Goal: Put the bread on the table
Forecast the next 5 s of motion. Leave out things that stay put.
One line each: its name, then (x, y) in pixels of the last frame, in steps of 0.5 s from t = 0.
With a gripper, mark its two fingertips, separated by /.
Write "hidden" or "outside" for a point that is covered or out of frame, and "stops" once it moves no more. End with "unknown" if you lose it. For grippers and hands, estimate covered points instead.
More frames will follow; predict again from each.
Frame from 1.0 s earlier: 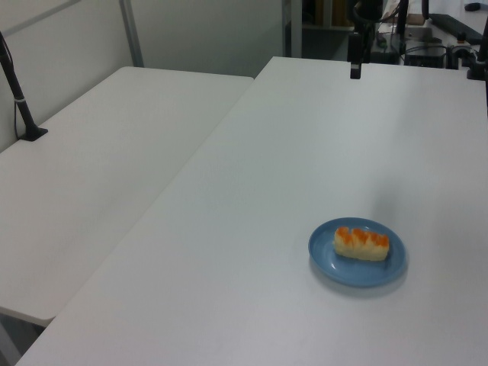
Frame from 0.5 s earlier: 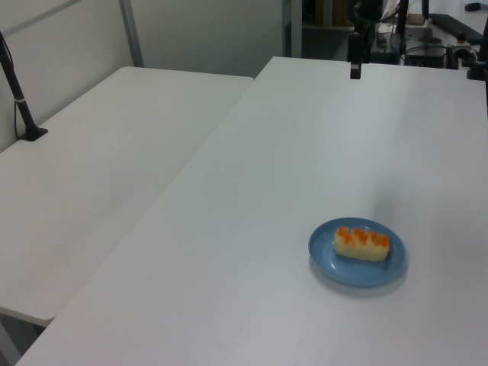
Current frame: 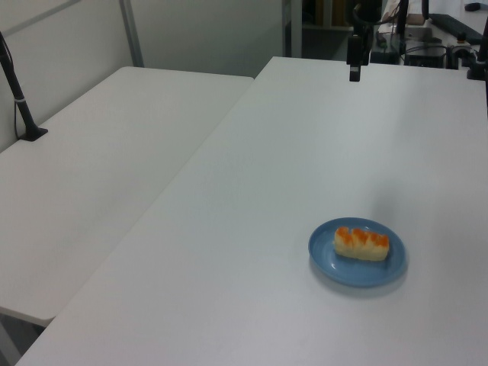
yellow bread with orange top: (361, 244) (361, 244) (361, 244) (361, 244) (361, 244) (363, 246) (364, 248) (350, 180) (351, 120) (361, 113) (360, 111)
gripper: (363, 66)/(355, 81) (360, 94)/(358, 112) (365, 149)/(366, 173) (359, 200)/(353, 227) (357, 223)/(349, 250) (364, 233)/(358, 261) (366, 243)/(363, 259) (355, 185)/(354, 195) (352, 114)/(352, 121) (362, 106)/(362, 113) (360, 108)/(361, 116)

